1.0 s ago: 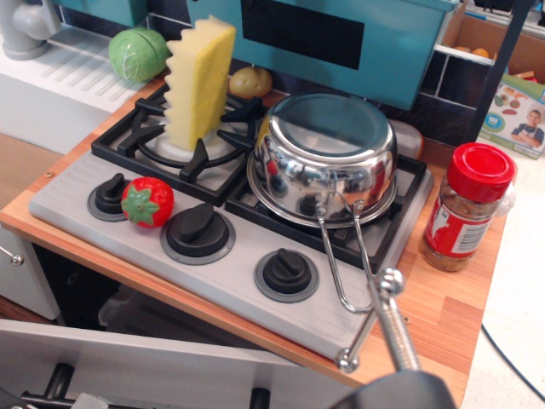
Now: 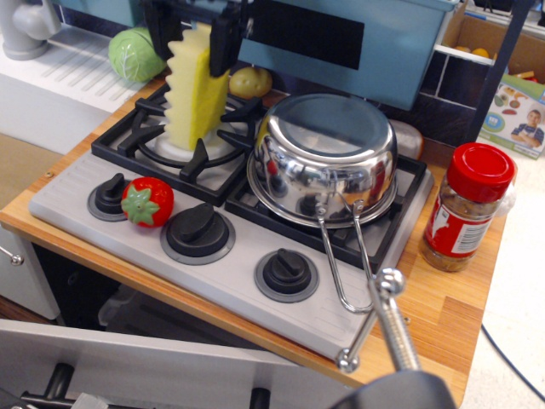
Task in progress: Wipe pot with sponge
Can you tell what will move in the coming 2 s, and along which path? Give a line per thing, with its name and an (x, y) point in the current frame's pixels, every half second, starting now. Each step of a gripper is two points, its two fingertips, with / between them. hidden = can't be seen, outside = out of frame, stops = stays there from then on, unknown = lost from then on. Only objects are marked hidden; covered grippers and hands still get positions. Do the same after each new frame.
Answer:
yellow sponge: (198, 84) (202, 78) (241, 47) (287, 55) (302, 84)
black robot gripper: (163, 59)/(218, 76) (178, 67)/(213, 79) (221, 27)/(246, 38) (277, 43)/(302, 53) (311, 80)/(336, 90)

